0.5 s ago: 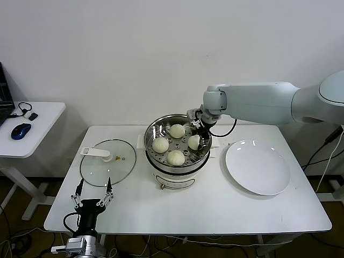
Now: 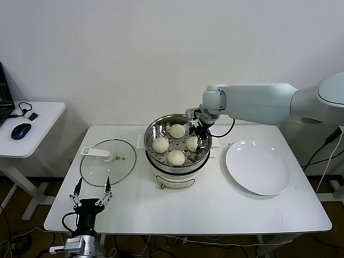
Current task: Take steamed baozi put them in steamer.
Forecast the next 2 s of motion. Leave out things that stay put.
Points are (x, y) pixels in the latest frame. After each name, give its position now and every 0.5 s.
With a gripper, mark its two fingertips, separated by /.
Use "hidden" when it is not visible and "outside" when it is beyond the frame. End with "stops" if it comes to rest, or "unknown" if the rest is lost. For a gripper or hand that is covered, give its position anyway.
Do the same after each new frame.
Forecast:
robot's right gripper: (189, 136)/(195, 153) (195, 124)/(198, 142) (204, 113)/(200, 132) (212, 109)/(198, 125) (230, 114)/(209, 124)

